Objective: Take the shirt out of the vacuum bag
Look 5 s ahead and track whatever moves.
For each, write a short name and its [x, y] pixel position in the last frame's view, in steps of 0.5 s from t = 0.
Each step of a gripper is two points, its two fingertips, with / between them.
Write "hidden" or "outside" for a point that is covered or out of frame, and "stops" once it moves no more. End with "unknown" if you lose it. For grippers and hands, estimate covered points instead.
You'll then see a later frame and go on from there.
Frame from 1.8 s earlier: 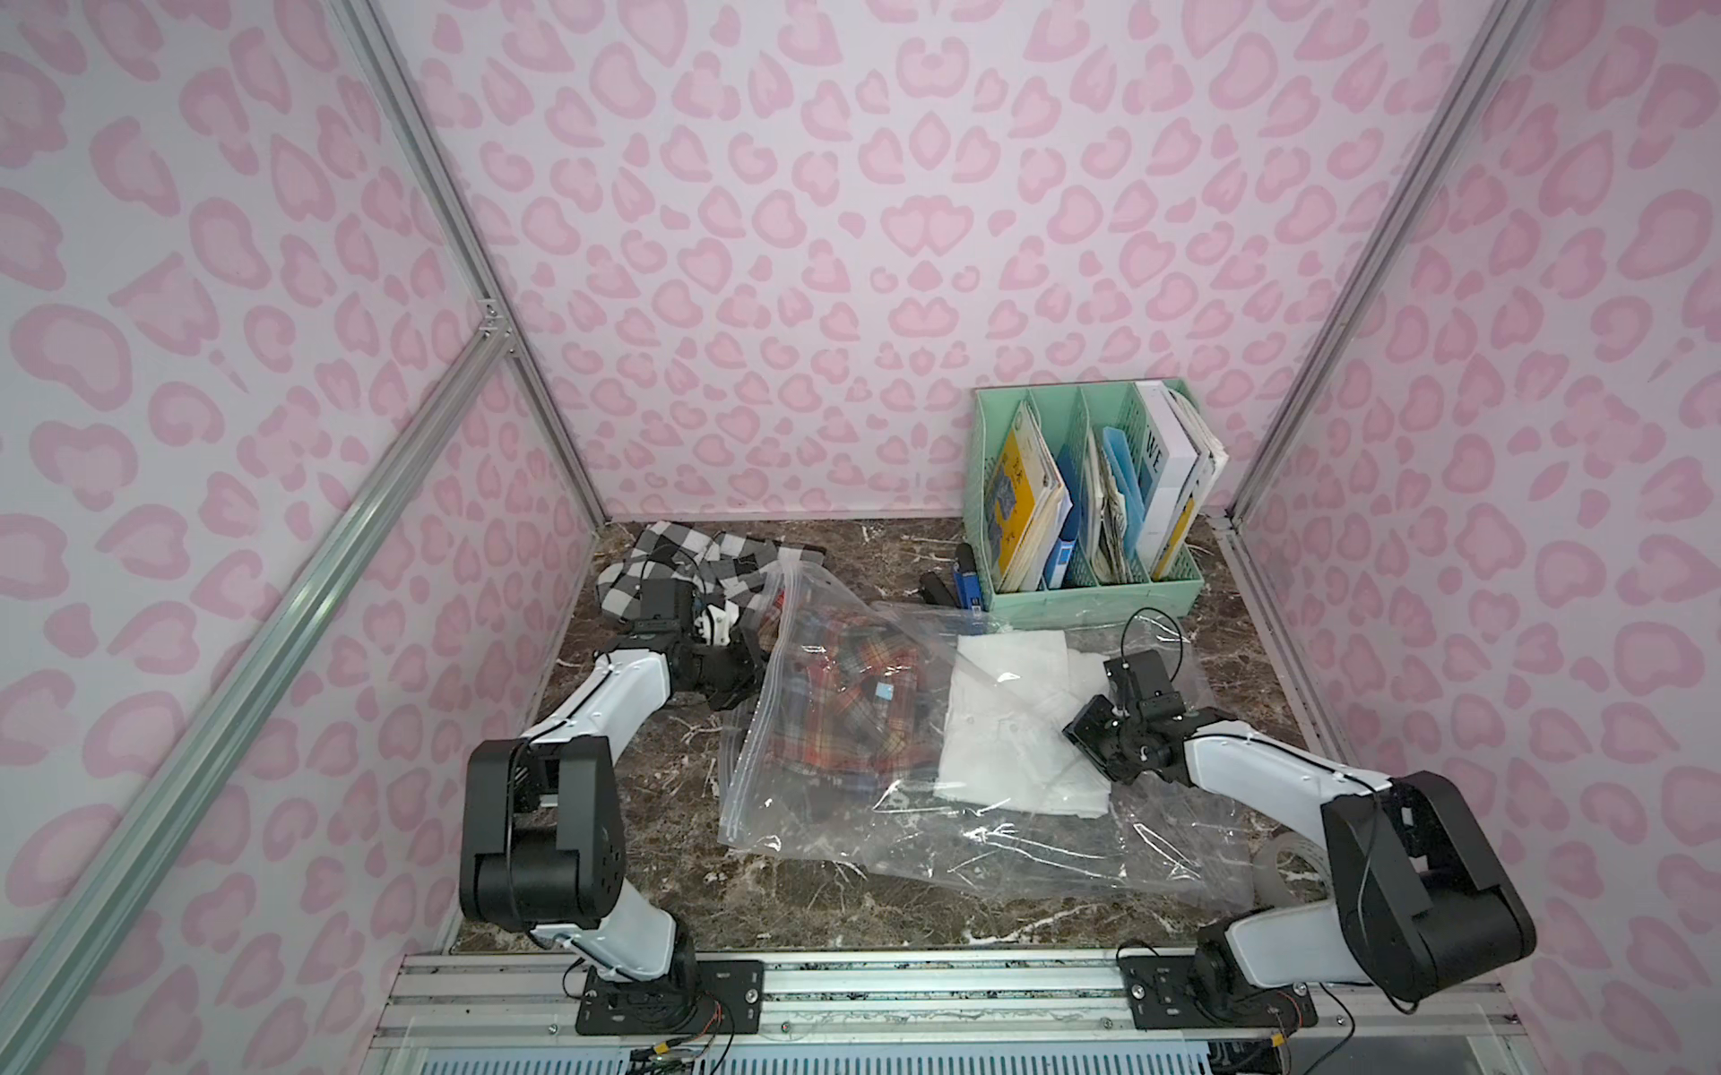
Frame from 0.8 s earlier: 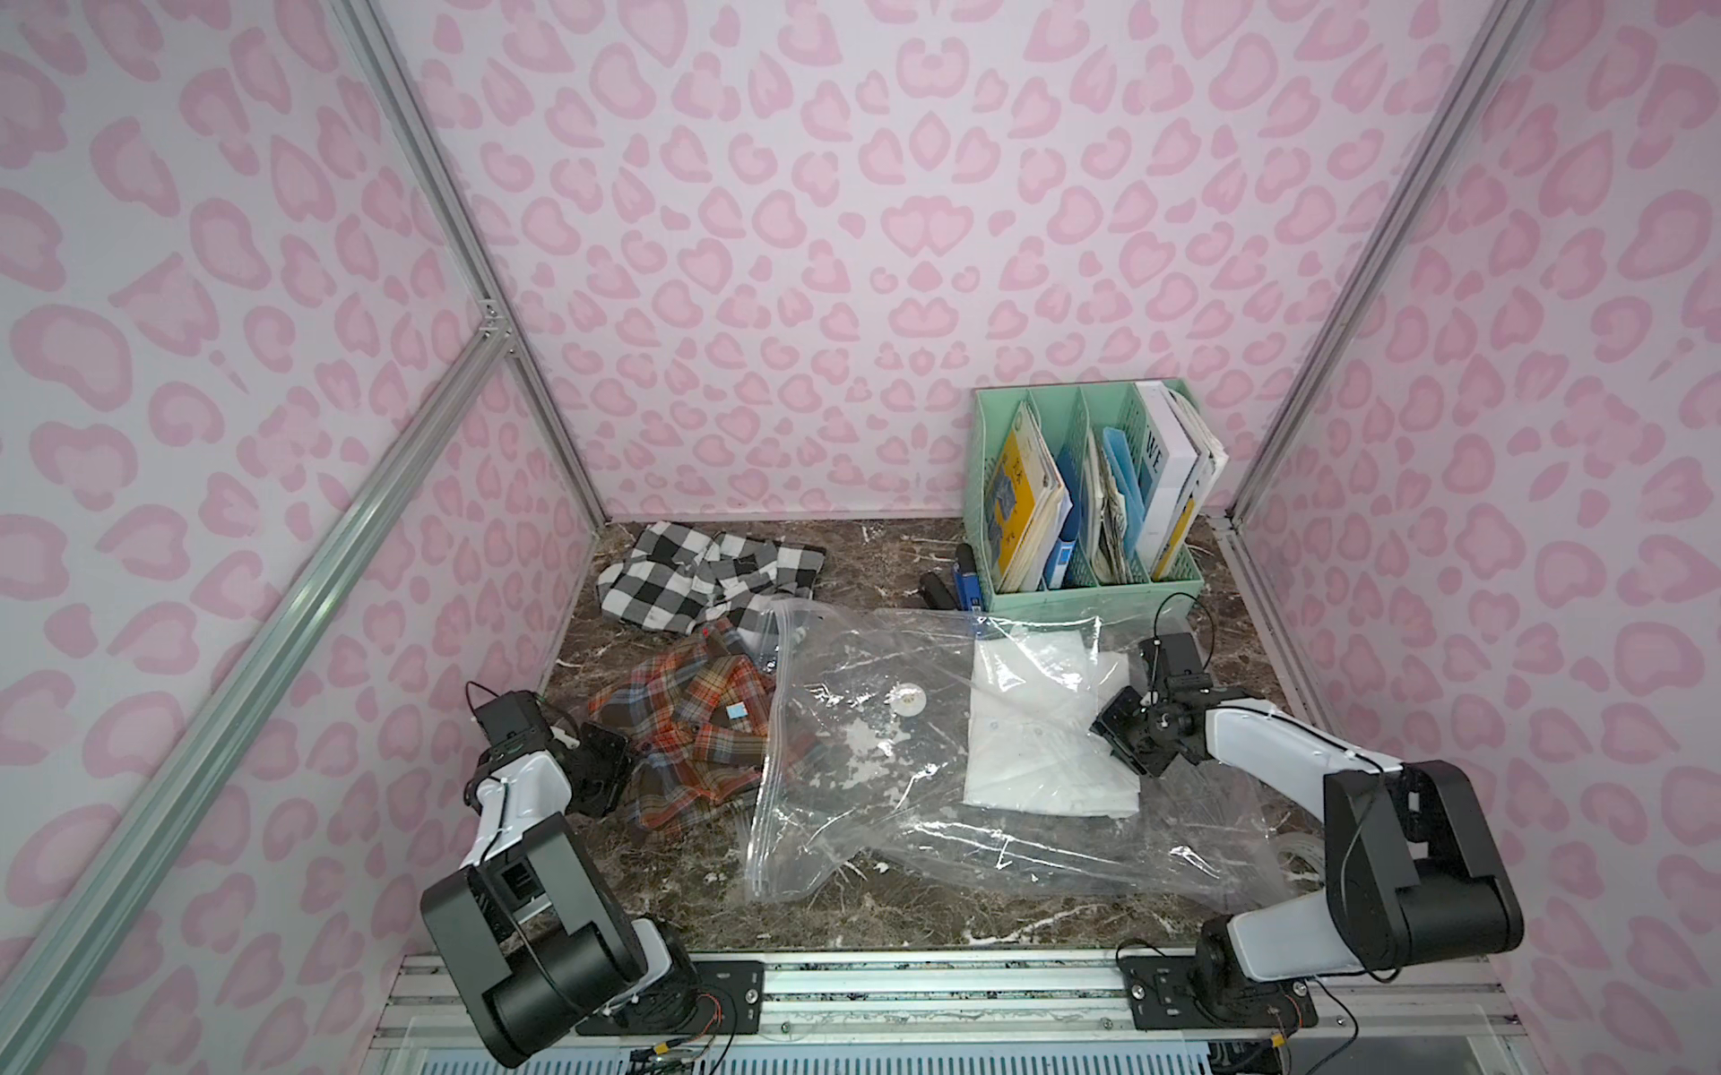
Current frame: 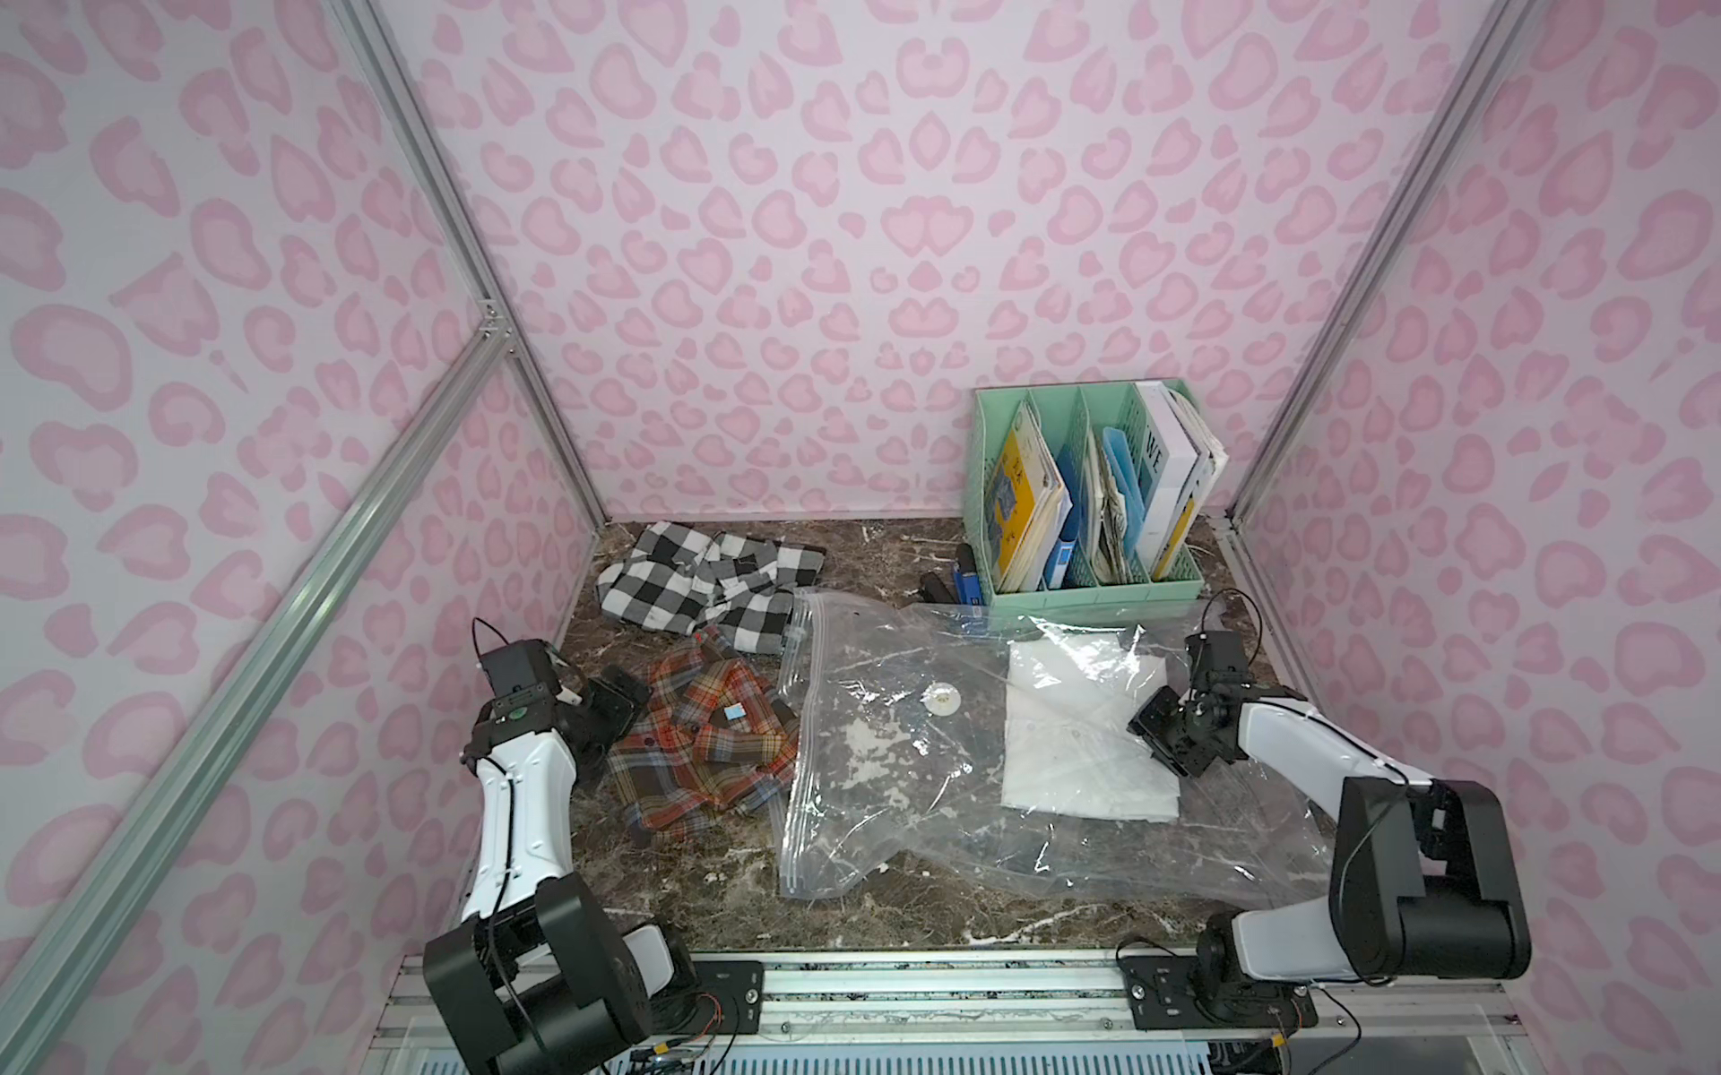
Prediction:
red plaid shirt: [694, 734] [688, 744] [678, 744] [678, 744] [680, 744] [683, 744] [670, 734] [651, 675] [637, 626] [646, 597] [706, 578]
left gripper: [648, 699]/[616, 669] [740, 709]/[721, 669] [799, 769]/[793, 720] [801, 775]/[798, 736] [795, 775]/[794, 756] [776, 733]/[776, 722] [723, 707]/[723, 696] [683, 633]/[681, 622] [654, 578]/[652, 567] [669, 553]/[669, 542] [760, 574]/[767, 563]

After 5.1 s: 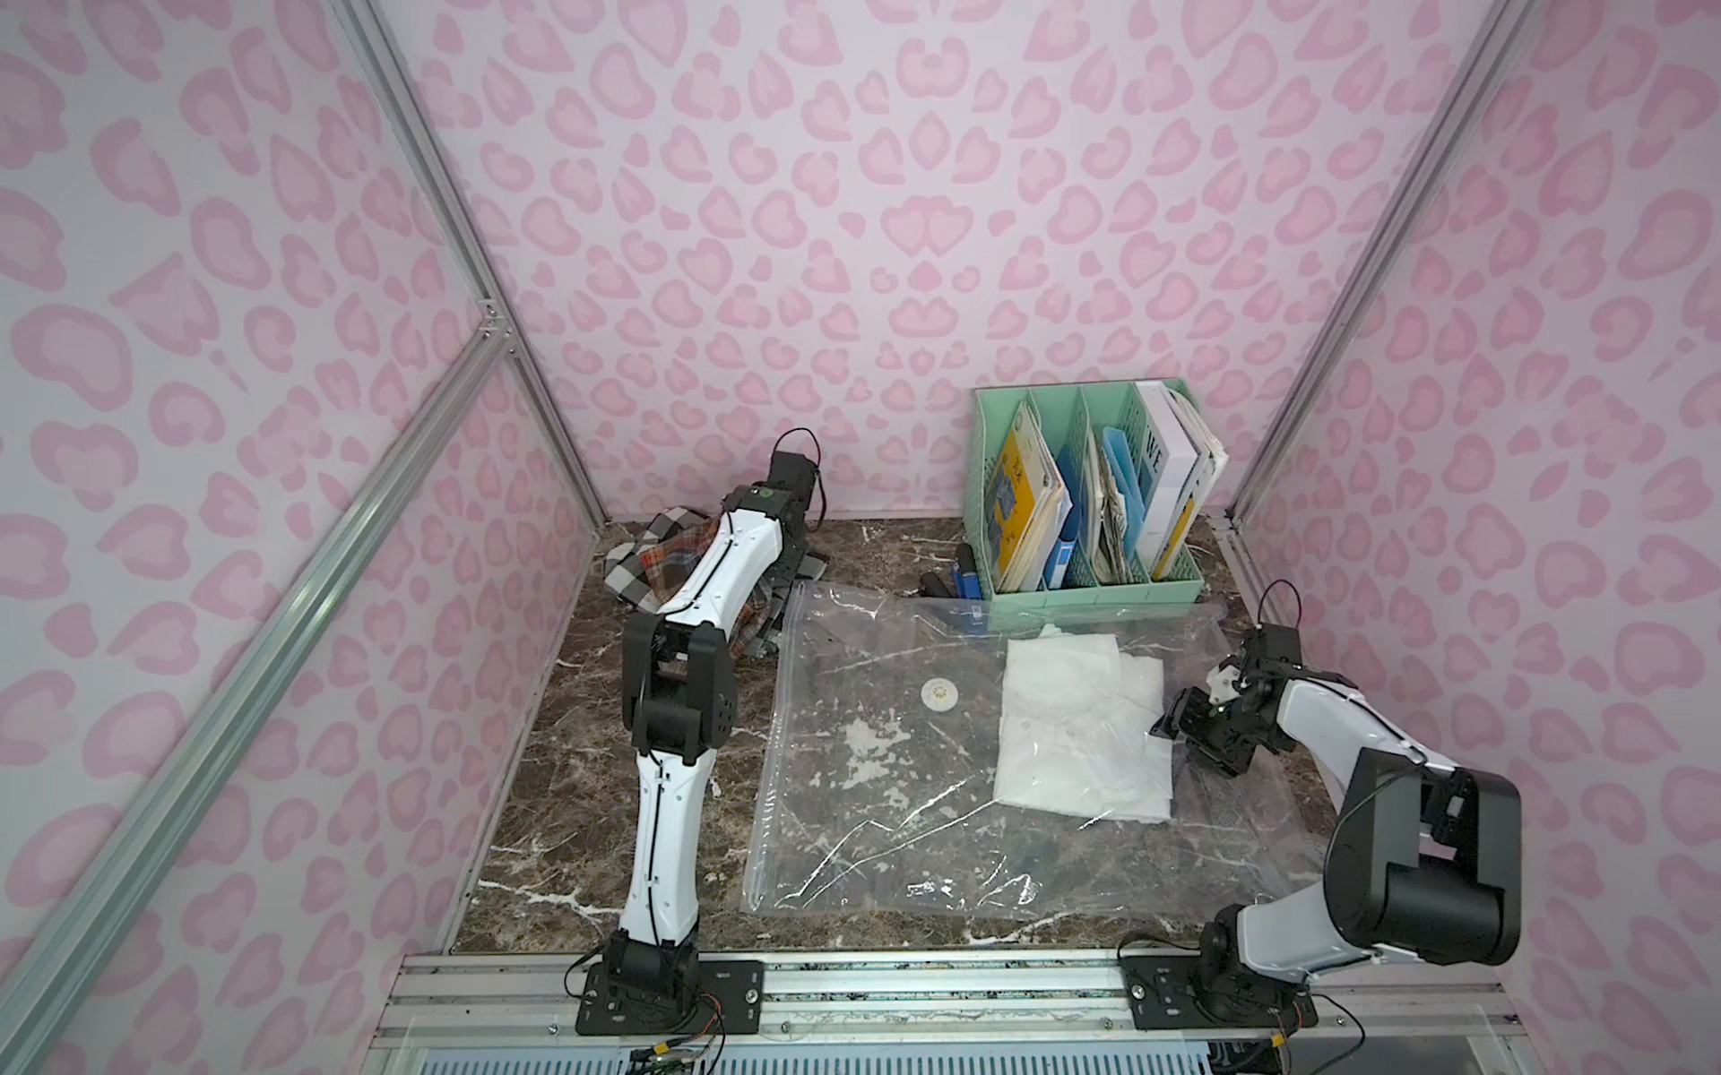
left gripper: [783, 580]/[791, 570] [774, 580]/[804, 567] [761, 612]/[765, 586] [756, 654]/[740, 621] [785, 739]/[766, 715] [814, 752]/[803, 726] [821, 764]/[811, 741] [829, 766]/[819, 747] [814, 727]/[805, 713] [792, 679]/[784, 665] [822, 697]/[814, 679]
right gripper: [1151, 734]/[1162, 720] [1148, 736]/[1159, 723] [1117, 744]/[1132, 727] [1054, 744]/[1072, 723] [863, 718]/[882, 685] [791, 706]/[803, 669] [795, 718]/[795, 683] [802, 727]/[798, 700] [806, 700]/[803, 685] stops

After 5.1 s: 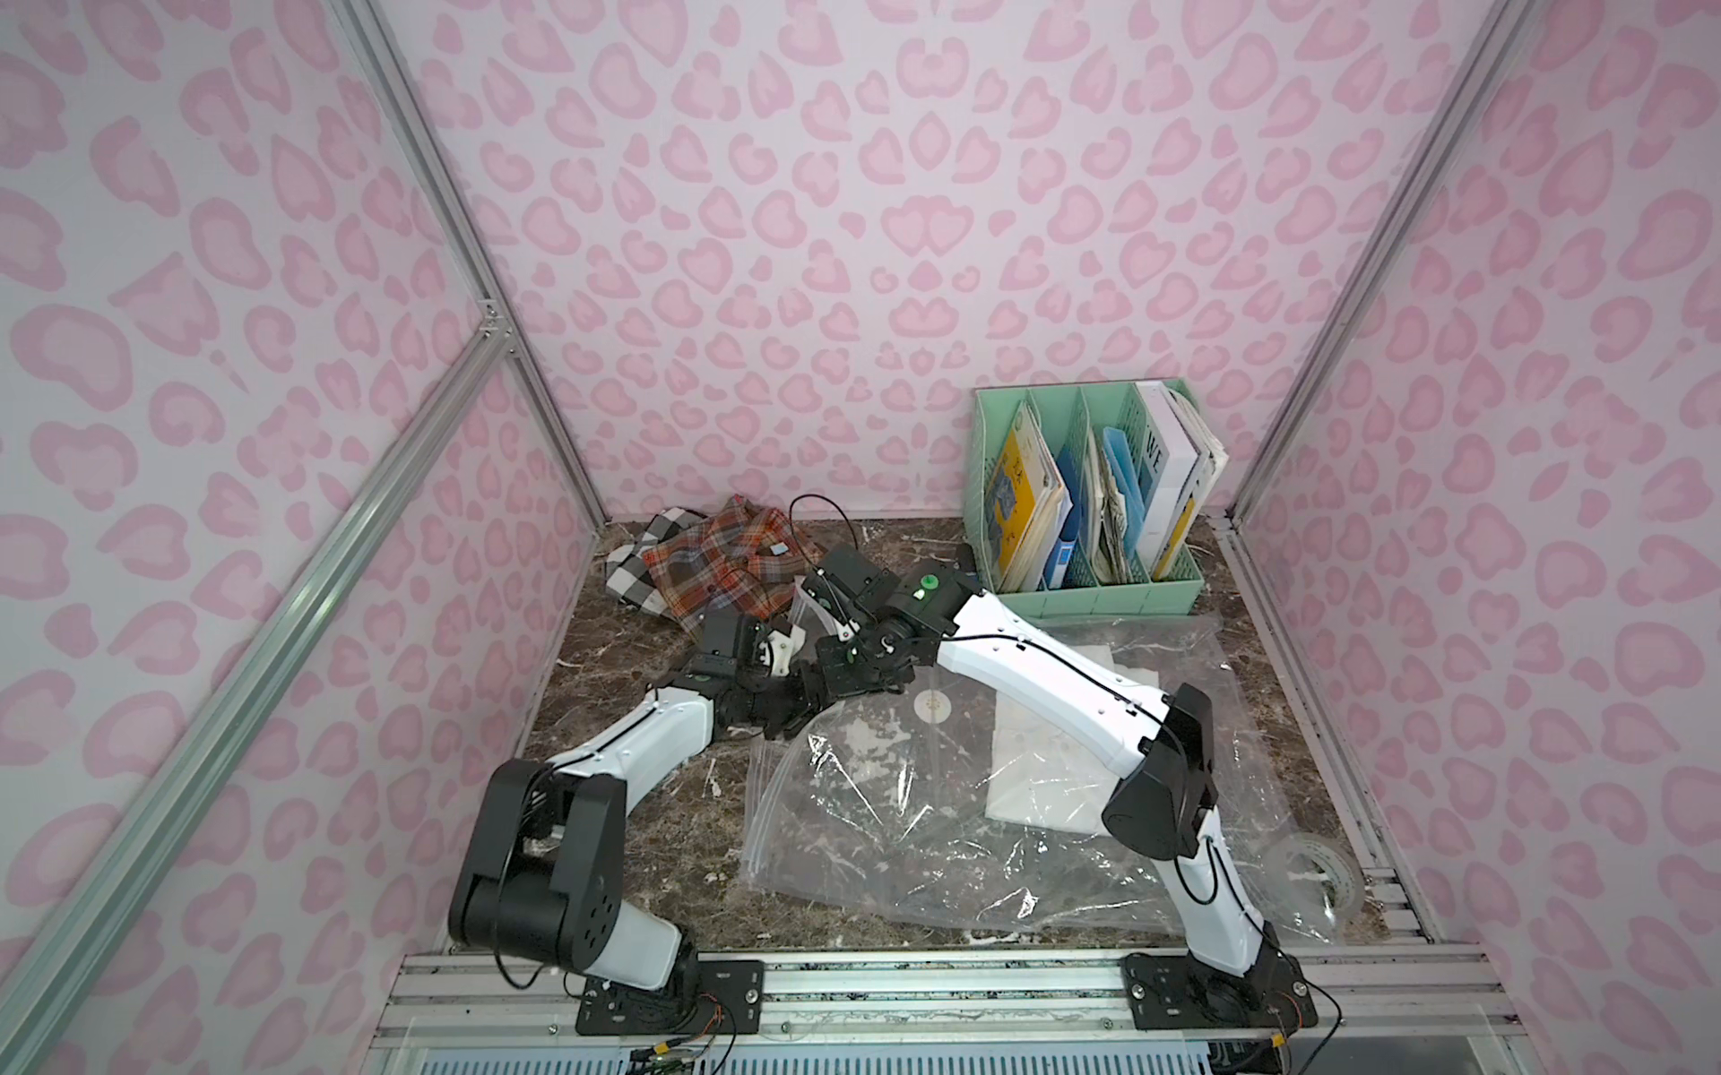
white folded shirt: [1078, 736] [1080, 736] [1081, 736] [1081, 736] [1081, 736] [1081, 736] [1079, 736] [1071, 731] [1035, 728] [949, 696] [860, 680]
clear plastic vacuum bag: [1030, 774] [1031, 771] [1033, 769] [1033, 766] [1033, 765] [1034, 761] [1034, 757] [1030, 755] [1022, 755] [1025, 736] [1033, 752]
left gripper: [831, 704]/[823, 685] [882, 724]/[875, 701] [933, 744]/[928, 718] [960, 751]/[955, 715] [985, 754]/[976, 709] [1020, 759]/[1003, 703] [1036, 769]/[1018, 704] [1028, 784]/[1012, 717] [987, 782]/[976, 730] [917, 750]/[909, 728] [828, 715]/[820, 701]
right gripper: [820, 693]/[817, 677] [815, 683]/[812, 665] [809, 672]/[807, 653] [947, 654]/[966, 626] [1158, 705]/[1174, 689] [1179, 746]/[1189, 731] [1156, 761]/[1164, 747] [1139, 761]/[1149, 747] [1143, 756]/[1153, 742] [1151, 715]/[1162, 704] [1199, 736]/[1207, 726]

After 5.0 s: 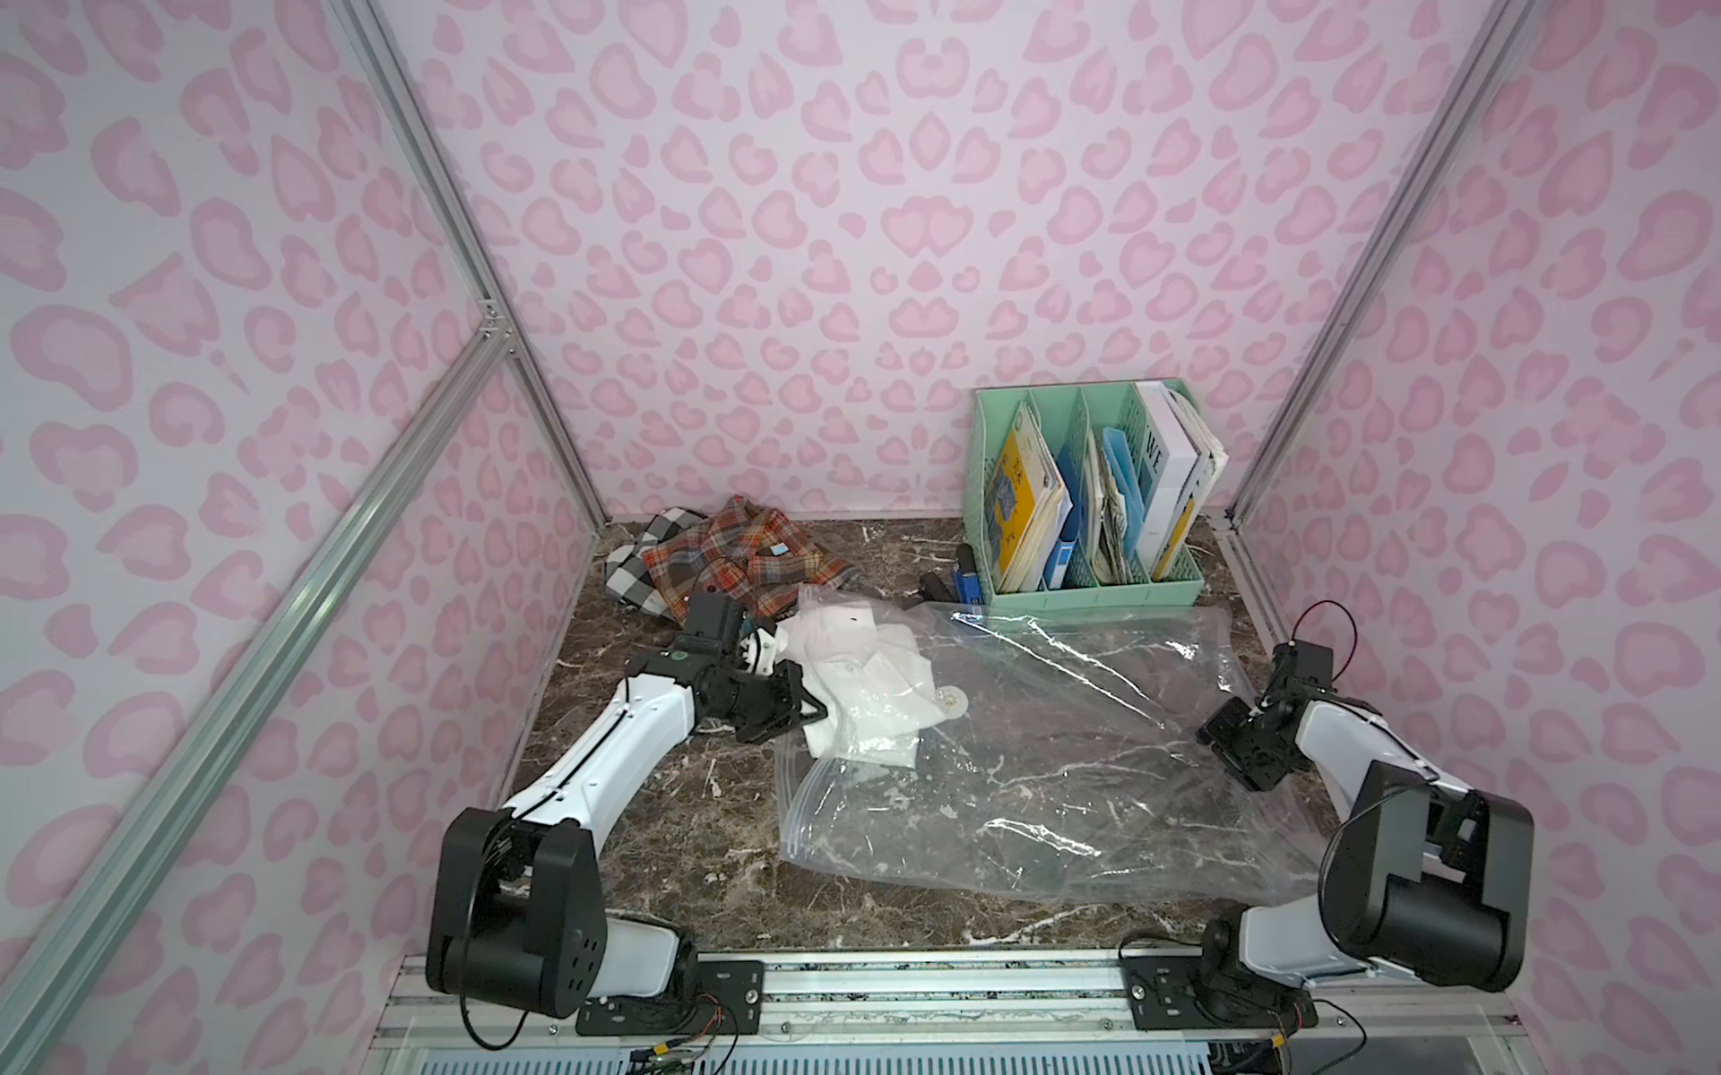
white folded shirt: [860, 680] [774, 677] [732, 704] [700, 738] [685, 742] [676, 749] stops
clear plastic vacuum bag: [1033, 752] [1000, 766] [989, 773] [991, 778] [997, 779] stops
left gripper: [828, 715]/[820, 701] [726, 677]/[721, 664] [681, 727]/[676, 713] [661, 784]/[654, 770] [633, 750]/[623, 737] [628, 712]/[604, 688] [664, 698]/[635, 663] [735, 708]/[717, 670] [750, 712]/[734, 680] [743, 722]/[732, 693] [726, 716]/[723, 702]
right gripper: [1199, 736]/[1207, 726] [1205, 696]/[1213, 685] [1191, 710]/[1199, 699] [1197, 699]/[1205, 689] [1216, 694]/[1224, 683] [1211, 686]/[1220, 675] [1200, 677]/[1212, 666] [1189, 672]/[1203, 658] stops

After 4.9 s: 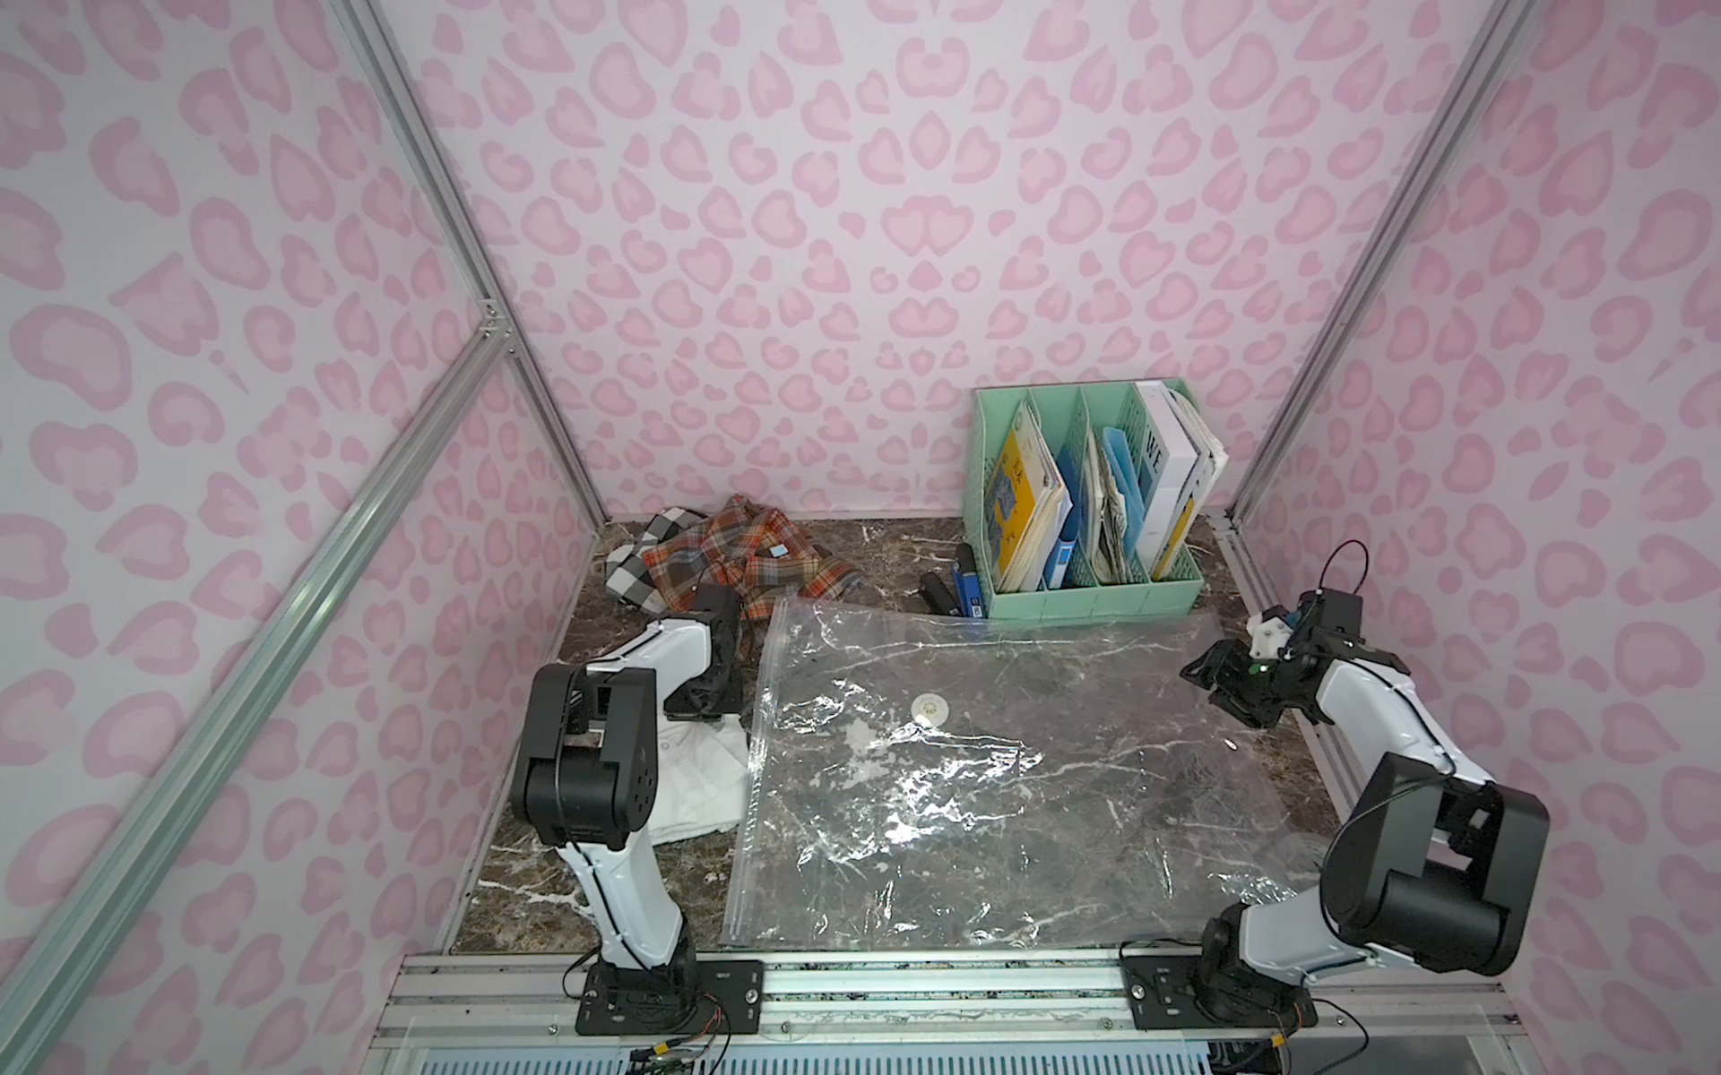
white folded shirt: [664, 752] [673, 757] [686, 745] [686, 689] [693, 629] [704, 593] [728, 569] stops
left gripper: [726, 718]/[723, 704] [726, 709]/[723, 695] [698, 694]/[693, 683] [672, 637]/[667, 629] [665, 586]/[660, 576] [680, 550]/[674, 539] [722, 527]/[720, 513] [731, 544]/[741, 511] [712, 501]/[714, 452] [728, 564]/[694, 535] [736, 731]/[726, 687]
right gripper: [1178, 675]/[1194, 658] [1178, 677]/[1194, 661] [1178, 678]/[1194, 661] [1176, 680]/[1192, 663] [1171, 680]/[1187, 664] [1163, 684]/[1179, 668] [1156, 691]/[1172, 674] [1154, 703]/[1170, 687] [1148, 684]/[1170, 665] [1135, 671]/[1156, 641] [1126, 739]/[1124, 677]

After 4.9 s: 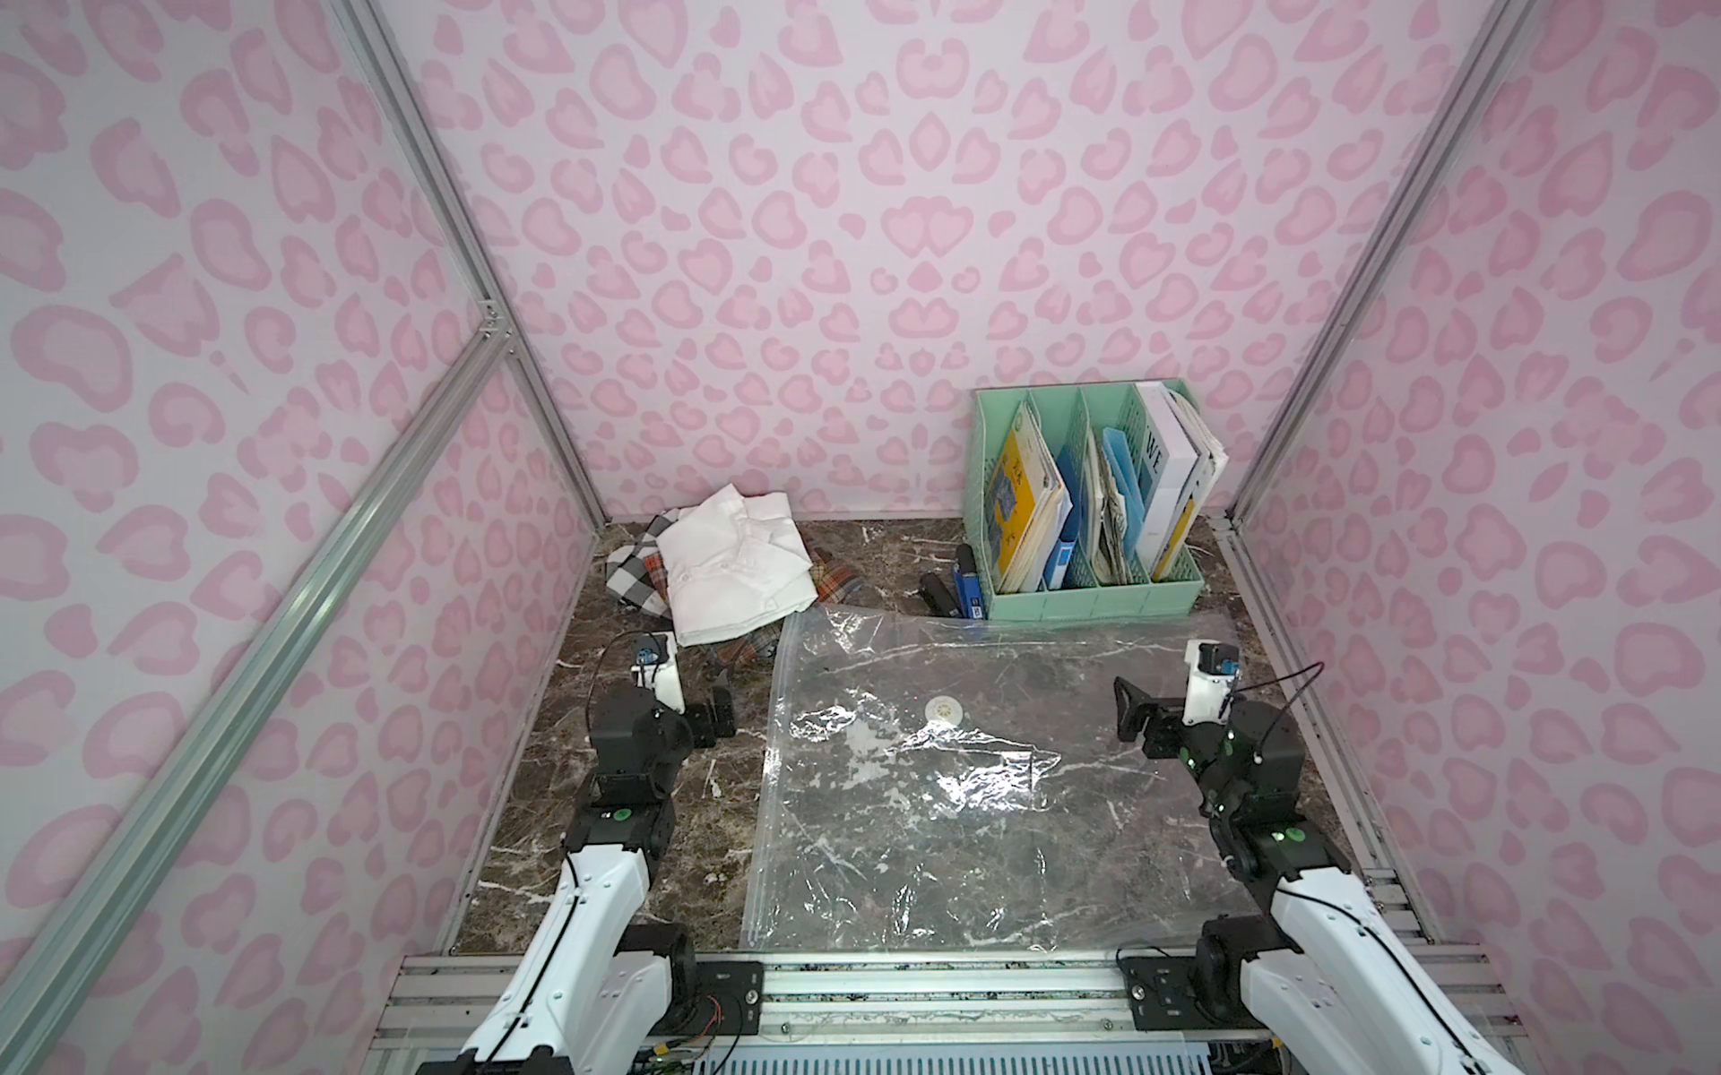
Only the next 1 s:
left gripper: [731, 731]/[721, 685] [753, 729]/[746, 692] [764, 720]/[758, 685]
right gripper: [1121, 739]/[1116, 677] [1145, 737]/[1158, 677] [1137, 704]/[1156, 648]

